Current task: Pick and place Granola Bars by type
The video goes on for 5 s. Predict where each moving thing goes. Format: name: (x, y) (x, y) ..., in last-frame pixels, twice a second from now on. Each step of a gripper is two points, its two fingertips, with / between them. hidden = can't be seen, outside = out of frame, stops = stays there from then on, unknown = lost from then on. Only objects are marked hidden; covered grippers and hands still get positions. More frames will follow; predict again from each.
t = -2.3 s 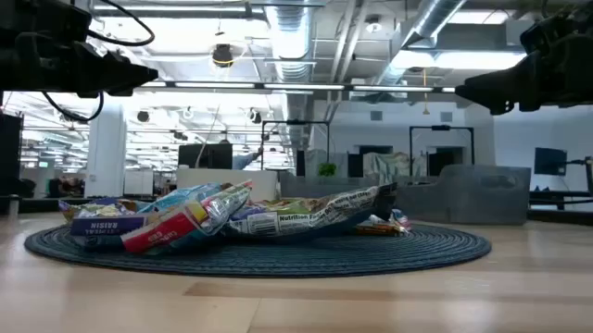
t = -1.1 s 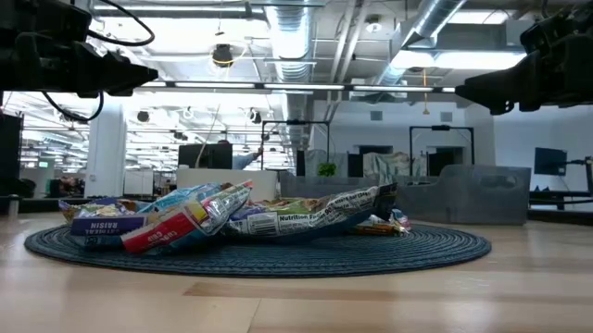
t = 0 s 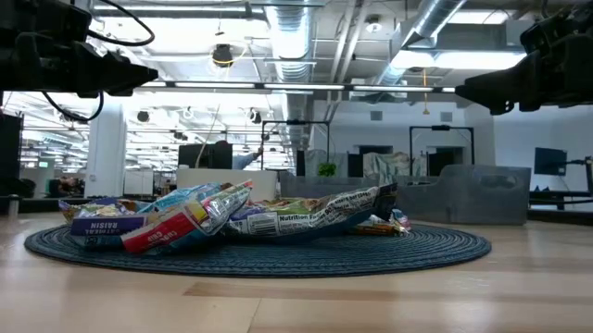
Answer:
robot's left gripper: (157, 76)/(148, 74) (158, 78)/(150, 76) (165, 89)/(162, 90) (165, 90)/(162, 90) (165, 89)/(162, 90) (165, 89)/(162, 90) (162, 85)/(156, 81) (156, 37)/(149, 30) (156, 35)/(157, 31) (156, 29)/(150, 25) (150, 22)/(142, 16)
robot's right gripper: (464, 87)/(455, 92) (464, 87)/(455, 92) (464, 87)/(455, 92) (464, 87)/(455, 93) (464, 87)/(455, 93) (464, 87)/(455, 92) (465, 66)/(455, 81) (461, 59)/(454, 72) outside/(468, 1) outside (346, 128)/(350, 134)

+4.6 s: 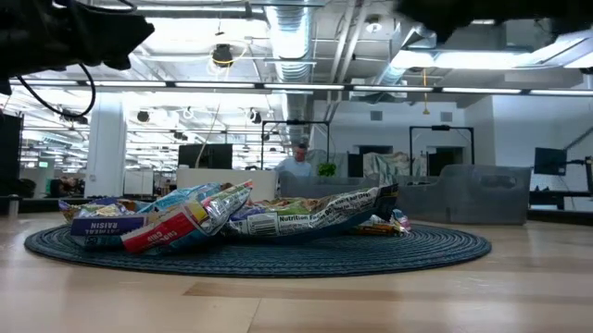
red and white granola bar: (382, 219) (382, 219) (382, 219) (382, 219) (380, 219) (348, 194) (391, 142) (456, 140) (454, 161) (439, 210) (439, 210)
robot's left gripper: (153, 25)/(145, 20) (150, 22)/(142, 16) (152, 23)/(144, 18) (153, 25)/(146, 20) (153, 25)/(146, 20) (155, 28)/(148, 23) (156, 30)/(150, 25) (156, 30)/(150, 25) (156, 30)/(150, 25) (156, 31)/(150, 26) (162, 44)/(154, 39)
robot's right gripper: (389, 4)/(386, 17) (347, 141)/(350, 145) (351, 179)/(357, 179) (359, 203)/(365, 201) (365, 226)/(369, 221) (355, 204)/(357, 202) (403, 142)/(405, 138) (455, 146)/(457, 141) (452, 164)/(456, 155) (440, 141)/(450, 124) (423, 43)/(438, 39)

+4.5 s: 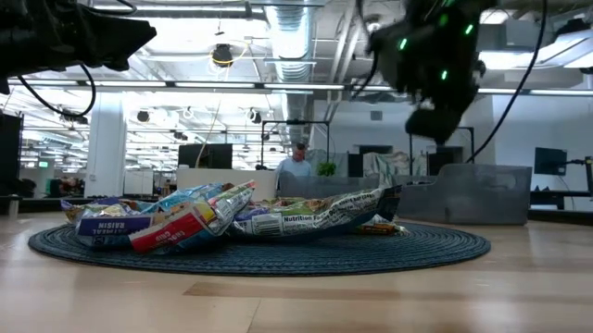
robot's left gripper: (156, 31)/(150, 26) (162, 44)/(154, 39) (207, 96)/(197, 95) (180, 144)/(170, 140) (152, 180)/(151, 177) (151, 178)/(141, 176) (128, 185)/(115, 183) (121, 196)/(110, 196) (185, 181)/(171, 183) (197, 178)/(181, 182) (193, 191)/(176, 196)
robot's right gripper: (440, 141)/(450, 124) (423, 43)/(438, 39) (443, 23)/(456, 19) (450, 33)/(461, 28) (451, 36)/(461, 31) (448, 42)/(459, 36) (447, 50)/(457, 44) (447, 50)/(457, 45) (448, 59)/(457, 54) stops

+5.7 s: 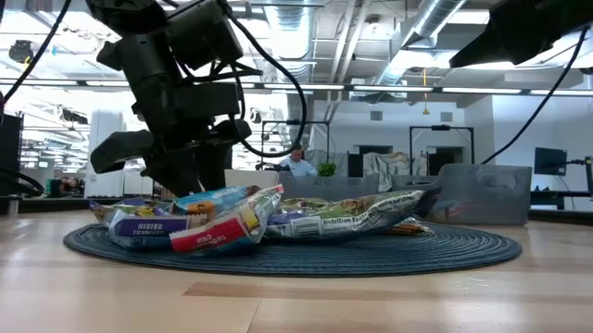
white and tan granola bar: hidden (195, 198) (205, 186) (219, 167) (229, 151) hidden hidden hidden hidden hidden hidden
orange granola bar: (398, 228) (388, 226) (383, 226) stops
round blue placemat: (292, 245) (284, 242) (278, 241) stops
robot's left gripper: (208, 221)/(192, 227) (198, 208)/(197, 208) (212, 187)/(212, 187) (228, 153)/(228, 153) (235, 127)/(235, 127) (218, 151)/(219, 152) (227, 150)/(228, 155) (237, 100)/(236, 100) (185, 66)/(181, 65) (162, 44)/(157, 43) (163, 50)/(158, 49)
robot's right gripper: (450, 64)/(459, 59) (450, 64)/(459, 60) (450, 65)/(459, 60) (451, 65)/(459, 61) (450, 65)/(459, 61) (450, 65)/(458, 61) (449, 69)/(457, 65) (416, 87)/(417, 81) (349, 86)/(335, 89) (305, 153)/(298, 147) (304, 189)/(296, 183)

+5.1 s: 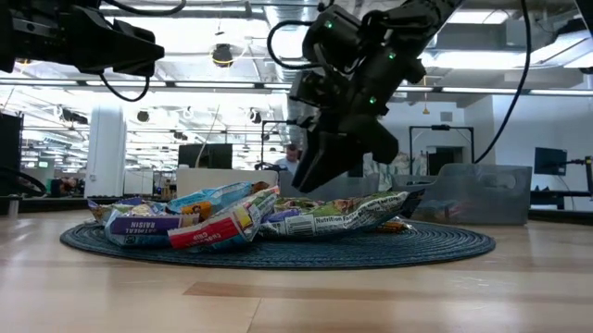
red and silver granola bar: hidden hidden (303, 208) (303, 207) (310, 174) (354, 182) (401, 193) (441, 203) stops
robot's left gripper: (163, 50)/(158, 49) (163, 50)/(158, 49) (163, 51)/(158, 49) (163, 51)/(158, 49) (162, 54)/(158, 52) (165, 56)/(161, 55) (168, 58)/(164, 57) (168, 58)/(164, 57) (166, 63)/(162, 62) (203, 102)/(200, 103) (252, 169)/(241, 176)
robot's right gripper: (303, 191)/(296, 186) (300, 196)/(293, 191) (300, 210)/(294, 204) (297, 207)/(297, 207) (312, 171)/(312, 170) (414, 110)/(414, 110) (460, 139)/(460, 139) (447, 153)/(451, 148) (410, 145)/(415, 133) (381, 127)/(383, 117) (398, 148)/(397, 136)

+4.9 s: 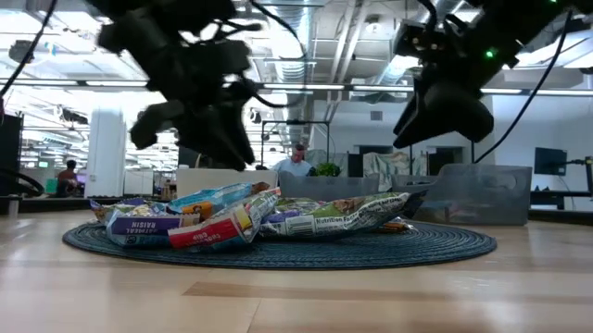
silver and purple granola bar: hidden hidden hidden hidden (291, 155) (302, 144) (318, 135) (321, 159) hidden hidden hidden
blue and orange granola bar: (217, 201) (217, 201) (217, 201) (218, 201) (215, 201) (205, 202) (194, 203) stops
robot's left gripper: (253, 163)/(244, 169) (241, 195)/(227, 201) (237, 202)/(224, 207) (229, 204)/(228, 205) (253, 176)/(253, 176) (314, 122)/(314, 122) (314, 132)/(314, 132) (314, 156)/(315, 158) (318, 132)/(322, 135) (269, 97)/(266, 97) (221, 118)/(214, 117)
robot's right gripper: (396, 145)/(395, 133) (415, 129)/(414, 120) (427, 103)/(425, 97) (427, 102)/(425, 97) (428, 103)/(425, 98) (428, 103)/(425, 98) (427, 104)/(425, 99) (427, 104)/(425, 99) (426, 105)/(424, 100) (392, 124)/(391, 118) (312, 142)/(310, 136)

